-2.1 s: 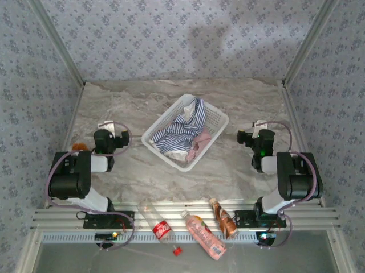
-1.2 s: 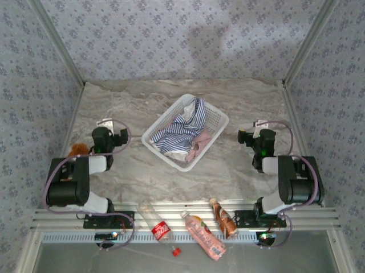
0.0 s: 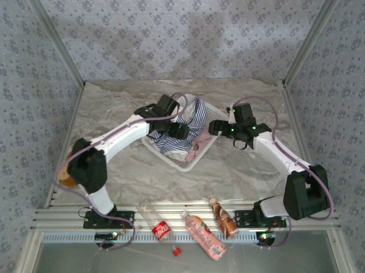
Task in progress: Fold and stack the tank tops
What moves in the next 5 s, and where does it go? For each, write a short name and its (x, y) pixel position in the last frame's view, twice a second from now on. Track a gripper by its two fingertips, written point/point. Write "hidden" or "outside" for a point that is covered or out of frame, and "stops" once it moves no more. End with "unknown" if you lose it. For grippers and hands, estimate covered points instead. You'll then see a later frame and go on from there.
blue and white striped tank top: (180, 132) (180, 131) (177, 131) (169, 136) (161, 141) (163, 144) (178, 144) (179, 144) (177, 142) (170, 137) (163, 136)
white plastic basket: (185, 133) (185, 133) (192, 129) (211, 119) (231, 108) (246, 98) (250, 92) stops
pink garment: (189, 141) (189, 141) (195, 137) (211, 125) (227, 112) (240, 101) (243, 94) stops
robot's left gripper: (170, 129)/(185, 133) (179, 136)/(179, 137) (184, 115)/(184, 115) (175, 91)/(175, 91) (143, 115)/(143, 115) (181, 130)/(181, 130) (189, 127)/(198, 127) (164, 139)/(174, 139) (176, 139)/(176, 139) (175, 132)/(175, 132) (169, 120)/(169, 120)
robot's right gripper: (212, 128)/(229, 130) (211, 133)/(221, 138) (210, 133)/(211, 135) (222, 131)/(224, 132) (254, 127)/(255, 129) (265, 112)/(265, 115) (260, 105)/(263, 117) (198, 148)/(211, 147) (178, 173)/(189, 163) (182, 159)/(184, 157) (180, 155)/(181, 155)

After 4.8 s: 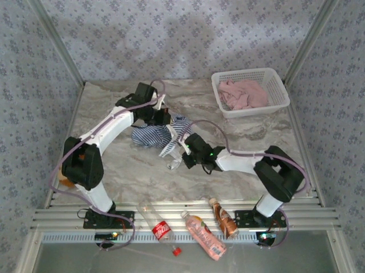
blue and white striped tank top: (164, 136) (162, 136) (162, 135) (172, 124) (175, 124) (177, 127) (177, 129) (176, 128) (176, 126) (176, 125) (181, 119)
robot's left gripper: (170, 122)/(170, 122) (166, 120)/(166, 120) (166, 121)/(166, 121) (159, 109)/(159, 109) (150, 99)/(150, 99) (165, 116)/(165, 116) (151, 119)/(162, 117) (142, 148)/(152, 146) (149, 139)/(149, 139) (148, 134)/(148, 134) (152, 115)/(152, 115)
robot's right gripper: (185, 155)/(185, 154) (174, 161)/(181, 157) (174, 159)/(178, 157) (210, 125)/(210, 125) (221, 93)/(222, 92) (201, 91)/(202, 90) (198, 101)/(208, 97) (196, 141)/(206, 138) (194, 146)/(203, 143) (188, 148)/(197, 144) (205, 131)/(205, 131)

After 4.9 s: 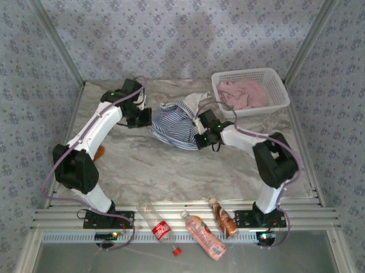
blue and white striped tank top: (179, 122) (190, 108) (179, 132) (173, 141) stops
robot's left gripper: (149, 125)/(149, 125) (141, 81)/(141, 81) (136, 134)/(136, 134) (131, 132)/(131, 132) (132, 134)/(132, 134) (133, 136)/(133, 136) (132, 135)/(132, 135) (132, 132)/(132, 132) stops
robot's right gripper: (199, 141)/(199, 141) (217, 87)/(218, 87) (190, 141)/(192, 139) (184, 143)/(191, 138) (188, 153)/(196, 149) (185, 151)/(192, 148) (192, 146)/(194, 146) (196, 146)/(199, 145) (196, 147)/(200, 145) (196, 150)/(199, 149) (197, 147)/(200, 146)

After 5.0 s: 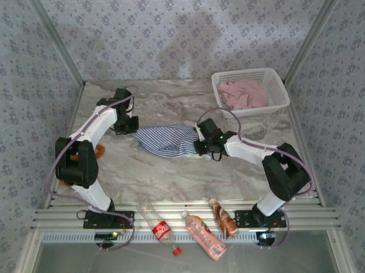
blue and white striped tank top: (175, 141) (175, 141) (175, 141) (171, 118) (167, 94) (166, 96) (167, 115) (168, 134) (167, 124) (164, 96) (164, 96)
robot's left gripper: (133, 132)/(133, 132) (133, 133)/(133, 133) (132, 133)/(132, 133) (126, 110)/(126, 110) (118, 52)/(118, 52) (108, 42)/(108, 42) (117, 134)/(117, 134) (121, 168)/(121, 168) (122, 172)/(122, 172) (113, 103)/(113, 103) (94, 34)/(94, 34)
robot's right gripper: (197, 147)/(200, 146) (196, 150)/(200, 149) (199, 148)/(199, 148) (216, 124)/(217, 124) (220, 57)/(220, 57) (218, 40)/(218, 39) (209, 141)/(209, 140) (211, 170)/(212, 170) (215, 171)/(215, 171) (206, 96)/(207, 96) (209, 25)/(210, 25)

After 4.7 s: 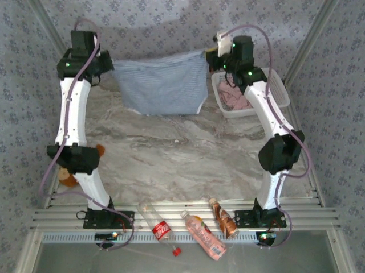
blue and white striped tank top: (163, 85) (164, 104) (165, 122) (165, 141) stops
robot's left gripper: (105, 63)/(105, 63) (103, 49)/(103, 49) (113, 146)/(113, 146) (122, 175)/(123, 174) (119, 167)/(129, 163) (132, 156)/(141, 154) (139, 166)/(148, 164) (143, 149)/(153, 146) (139, 141)/(148, 139) (142, 156)/(151, 153) (144, 156)/(153, 152)
robot's right gripper: (206, 53)/(207, 53) (212, 49)/(212, 48) (209, 146)/(210, 146) (213, 170)/(214, 170) (214, 161)/(219, 160) (196, 167)/(203, 166) (199, 152)/(207, 150) (194, 137)/(202, 134) (191, 158)/(200, 155) (190, 135)/(199, 132) (191, 128)/(200, 123)

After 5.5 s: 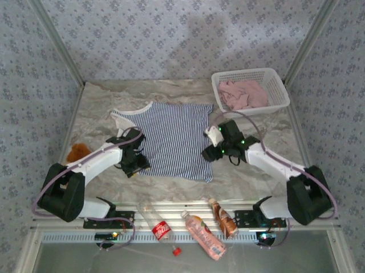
blue and white striped tank top: (168, 140) (168, 140) (168, 140) (168, 140) (167, 133) (167, 144) (167, 144) (167, 143) (167, 140) (166, 138) (166, 136)
robot's left gripper: (136, 174)/(146, 169) (139, 175)/(147, 170) (140, 174)/(142, 173) (143, 167)/(143, 167) (138, 158)/(138, 158) (135, 168)/(135, 168) (137, 166)/(137, 166) (137, 166)/(137, 166) (138, 163)/(138, 163) (142, 152)/(142, 152) (141, 150)/(141, 150)
robot's right gripper: (204, 153)/(212, 146) (204, 184)/(208, 173) (206, 184)/(210, 174) (206, 176)/(208, 174) (214, 163)/(215, 161) (211, 184)/(211, 181) (204, 190)/(203, 182) (203, 191)/(203, 187) (206, 178)/(206, 177) (208, 167)/(209, 166) (206, 160)/(207, 159)

